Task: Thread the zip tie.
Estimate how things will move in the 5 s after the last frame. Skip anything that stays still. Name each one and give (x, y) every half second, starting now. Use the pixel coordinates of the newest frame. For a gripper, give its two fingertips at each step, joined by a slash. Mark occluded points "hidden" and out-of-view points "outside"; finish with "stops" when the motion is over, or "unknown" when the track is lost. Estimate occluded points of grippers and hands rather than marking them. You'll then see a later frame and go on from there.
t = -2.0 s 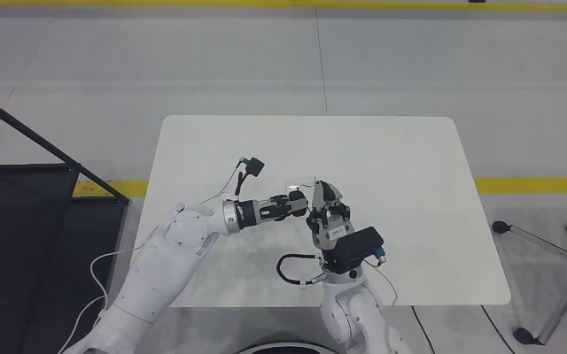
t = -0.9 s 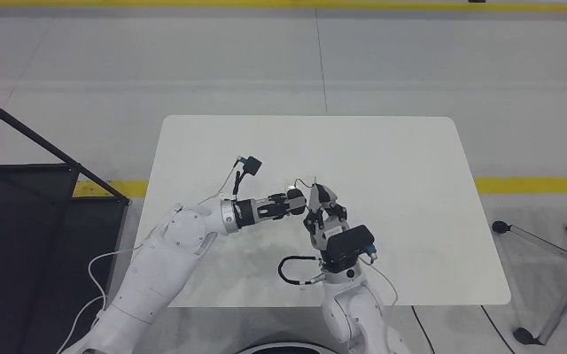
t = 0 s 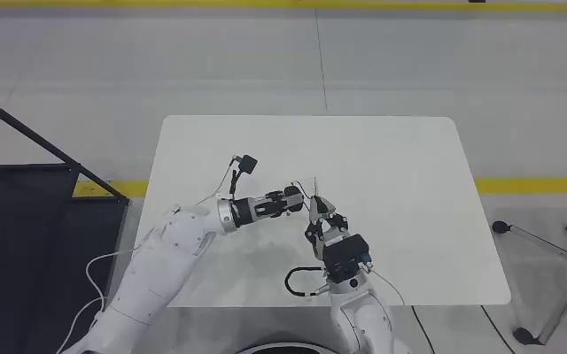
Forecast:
black zip tie: (300, 196) (300, 196) (300, 197) (301, 198) (301, 199) (302, 200) (304, 202) (306, 204) (307, 207) stops
robot's left gripper: (304, 195)/(304, 195) (305, 195)/(305, 196) (304, 194)/(304, 194) (304, 195)/(304, 195) (305, 196)/(305, 196) (306, 197)/(307, 197) (308, 200)/(309, 200) (309, 202)/(310, 202) (312, 206)/(312, 206) stops

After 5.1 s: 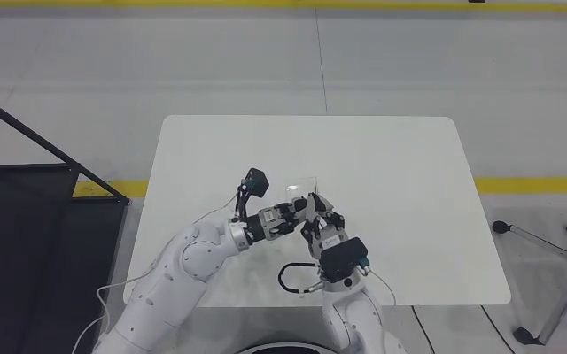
black zip tie: (307, 208) (307, 206) (308, 207) (308, 208) (304, 206) (300, 205) stops
robot's left gripper: (314, 206)/(314, 207) (312, 204)/(312, 204) (312, 206)/(313, 207) (310, 204)/(310, 205) (305, 199)/(305, 199) (300, 196)/(300, 196) stops
robot's right gripper: (310, 193)/(311, 192) (318, 192)/(319, 192) (316, 192)/(317, 192) (316, 192)/(317, 191) (303, 199)/(328, 190) (301, 222)/(337, 200) (300, 233)/(346, 203) (303, 216)/(312, 212) (300, 214)/(300, 214) (303, 214)/(303, 213) (301, 213)/(308, 210)

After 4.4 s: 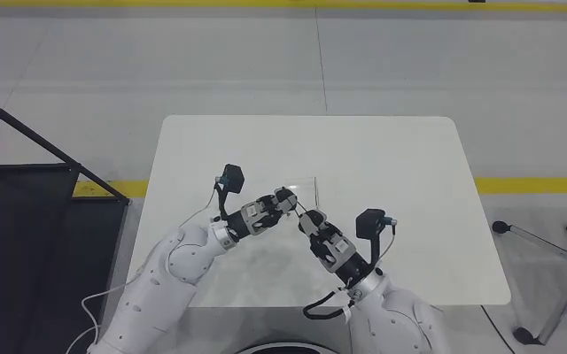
robot's right gripper: (301, 214)/(301, 214) (305, 211)/(305, 211) (297, 215)/(314, 209) (305, 211)/(324, 206) (294, 209)/(310, 203) (299, 203)/(300, 203) (297, 204)/(298, 204) (296, 204)/(296, 204) (292, 202)/(292, 202) (288, 202)/(288, 202) (284, 199)/(284, 199)

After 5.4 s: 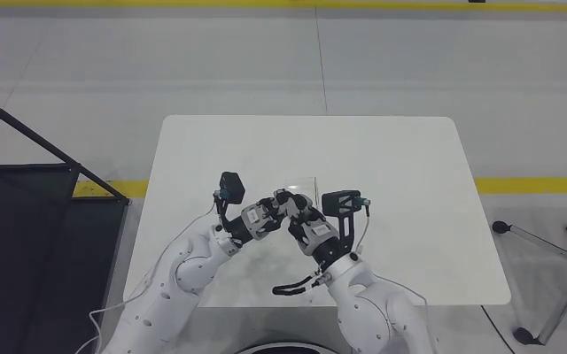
black zip tie: (292, 204) (292, 202) (291, 199) (291, 196) (291, 196) (291, 196) stops
robot's left gripper: (296, 195)/(297, 196) (294, 194)/(295, 194) (290, 187)/(290, 188) (289, 185)/(289, 185) (289, 186)/(289, 186) (290, 186)/(290, 186) (291, 185)/(291, 186) (288, 182)/(288, 182) stops
robot's right gripper: (287, 198)/(288, 198) (292, 197)/(294, 197) (288, 211)/(336, 198) (285, 223)/(332, 207) (292, 203)/(306, 201) (292, 203)/(293, 203) (289, 202)/(289, 201) (292, 200)/(292, 200) (296, 200)/(296, 200) (294, 201)/(294, 201) (292, 197)/(292, 197)

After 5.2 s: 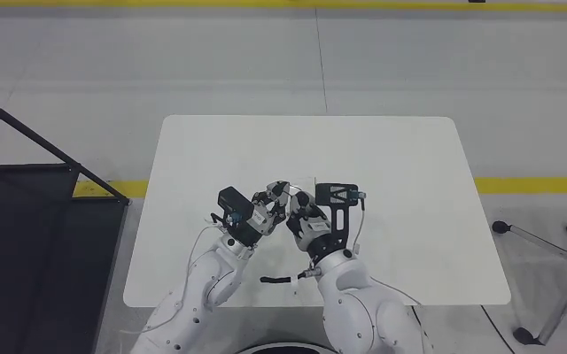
black zip tie: (291, 191) (291, 189) (290, 186) (288, 185) (286, 183) (284, 181) (282, 180) (284, 181) (288, 183) stops
robot's left gripper: (288, 181)/(289, 182) (288, 181)/(289, 181) (285, 177)/(285, 178) (285, 176)/(286, 176) (283, 175)/(283, 175) (282, 175)/(282, 175) (276, 170)/(276, 170) (282, 173)/(282, 173) (284, 175)/(285, 175) stops
robot's right gripper: (292, 196)/(292, 196) (286, 193)/(300, 194) (293, 193)/(334, 201) (297, 191)/(329, 201) (315, 192)/(324, 199) (302, 190)/(310, 195) (314, 187)/(316, 191) (299, 187)/(303, 190) (295, 188)/(298, 190) stops

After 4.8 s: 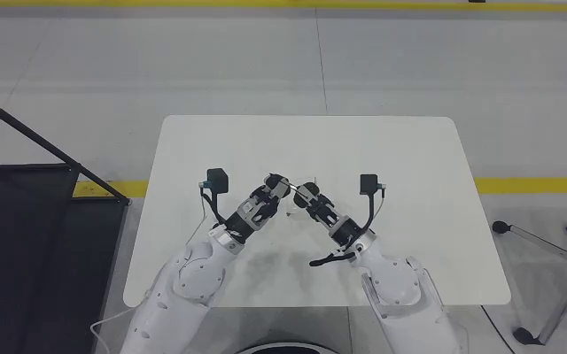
black zip tie: (290, 184) (296, 179) (300, 187) (304, 195) (307, 197) (309, 198) (307, 198) (302, 197) (301, 197) (301, 199) (313, 193)
robot's left gripper: (287, 178)/(287, 178) (279, 178)/(293, 189) (256, 182)/(265, 200) (266, 192)/(247, 199) (266, 192)/(247, 199) (277, 201)/(235, 197) (286, 201)/(266, 197) (283, 200)/(268, 197) (282, 200)/(271, 197) (277, 198)/(276, 198) (278, 199)/(277, 199)
robot's right gripper: (298, 186)/(298, 186) (305, 183)/(305, 183) (313, 189)/(313, 189) (320, 201)/(320, 201) (319, 202)/(319, 202) (320, 201)/(320, 201) (312, 204)/(311, 204) (310, 203)/(310, 203) (311, 203)/(311, 203) (310, 203)/(310, 203) (325, 199)/(324, 199)

